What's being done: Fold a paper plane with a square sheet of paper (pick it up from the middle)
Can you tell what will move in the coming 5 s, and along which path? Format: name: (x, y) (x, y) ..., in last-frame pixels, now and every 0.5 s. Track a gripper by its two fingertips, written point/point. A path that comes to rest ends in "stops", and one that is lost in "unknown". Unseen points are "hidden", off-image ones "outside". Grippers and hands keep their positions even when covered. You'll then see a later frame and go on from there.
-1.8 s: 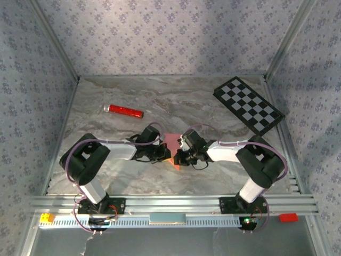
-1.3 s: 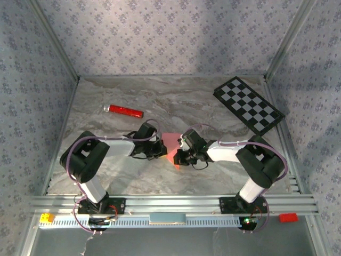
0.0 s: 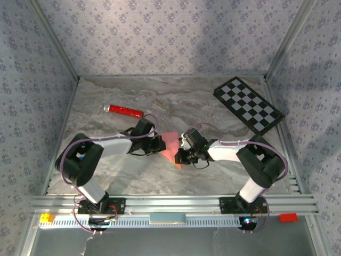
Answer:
robot's left gripper: (165, 149)/(166, 149) (166, 151)/(166, 151) (166, 151)/(166, 151) (166, 151)/(166, 151) (166, 151)/(166, 151) (165, 151)/(165, 151) (158, 148)/(161, 146) (155, 146)/(158, 144) (155, 146)/(158, 144) (158, 147)/(162, 143) (158, 147)/(164, 142)
robot's right gripper: (176, 161)/(176, 161) (174, 160)/(174, 160) (169, 158)/(169, 158) (175, 164)/(176, 164) (183, 168)/(184, 168) (180, 152)/(184, 153) (178, 151)/(182, 152) (179, 151)/(180, 152) (179, 150)/(180, 150) stops

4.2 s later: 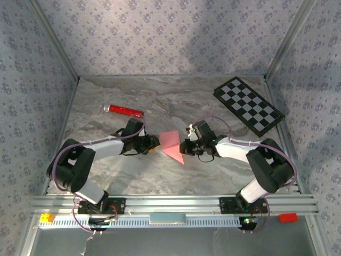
pink folded paper: (172, 146) (172, 145) (172, 144) (171, 144) (171, 144) (168, 144) (166, 143) (165, 143) stops
robot's left gripper: (155, 148)/(160, 145) (158, 146)/(163, 142) (160, 146)/(165, 142) (162, 145)/(165, 142) (164, 142)/(164, 142) (160, 139)/(160, 139) (159, 139)/(159, 139) (158, 140)/(159, 140) (155, 143)/(161, 137) (156, 143)/(162, 138) (158, 141)/(162, 137)
robot's right gripper: (180, 150)/(180, 150) (179, 149)/(179, 149) (179, 147)/(179, 147) (179, 147)/(179, 147) (182, 151)/(184, 151) (180, 152)/(185, 151) (166, 155)/(171, 151) (169, 155)/(172, 152) (172, 153)/(174, 152) stops

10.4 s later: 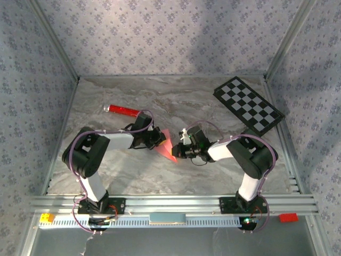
robot's right gripper: (171, 153)/(171, 153) (171, 153)/(171, 153) (171, 153)/(171, 153) (171, 153)/(171, 153) (170, 153)/(171, 153) (172, 155)/(173, 155) (173, 156)/(173, 156) (174, 157)/(174, 157) (175, 159)/(175, 159) (176, 160)/(177, 160) (177, 161)/(178, 161)

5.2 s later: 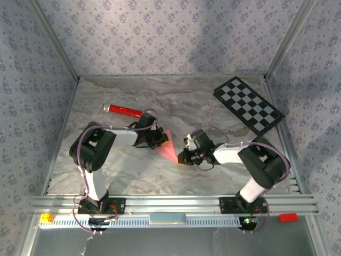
robot's right gripper: (177, 161)/(178, 161) (178, 162)/(179, 162) (180, 162)/(181, 162) (169, 154)/(169, 154) (172, 159)/(172, 159) (177, 165)/(177, 166) (170, 149)/(170, 149) (168, 151)/(168, 151) (171, 155)/(171, 155) stops

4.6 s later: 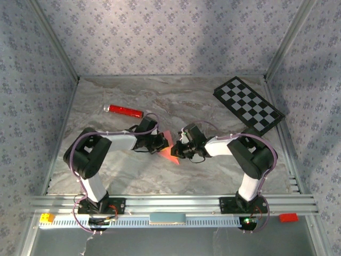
robot's left gripper: (168, 147)/(168, 147) (166, 145)/(166, 145) (160, 139)/(160, 138) (152, 130)/(153, 130) (158, 128)/(160, 127) (163, 140)/(163, 140) stops
robot's right gripper: (171, 155)/(171, 155) (171, 155)/(171, 155) (171, 154)/(171, 154) (172, 155)/(172, 155) (172, 155)/(172, 155) (172, 155)/(172, 155) (166, 148)/(166, 148) (168, 152)/(169, 152) (163, 147)/(163, 147) (169, 154)/(170, 154) (178, 161)/(179, 161)

